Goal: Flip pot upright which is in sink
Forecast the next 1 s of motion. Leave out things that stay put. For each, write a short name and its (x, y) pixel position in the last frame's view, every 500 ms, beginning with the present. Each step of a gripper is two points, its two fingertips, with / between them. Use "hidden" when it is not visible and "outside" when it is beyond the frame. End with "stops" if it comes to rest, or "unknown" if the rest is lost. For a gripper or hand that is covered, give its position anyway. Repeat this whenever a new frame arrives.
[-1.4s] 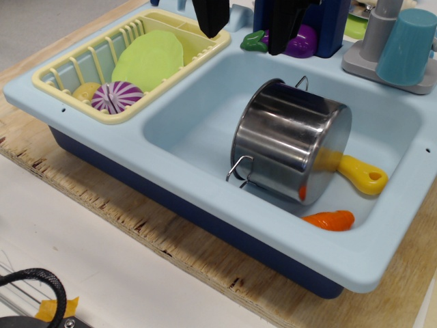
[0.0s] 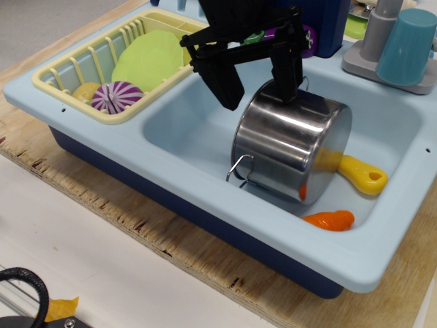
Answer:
stainless steel pot: (290, 141) (319, 148) (331, 152)
toy knife with yellow handle: (332, 161) (337, 155) (339, 151)
black robot gripper: (233, 109)/(288, 102) (281, 119)/(332, 115) (326, 125)/(364, 126)

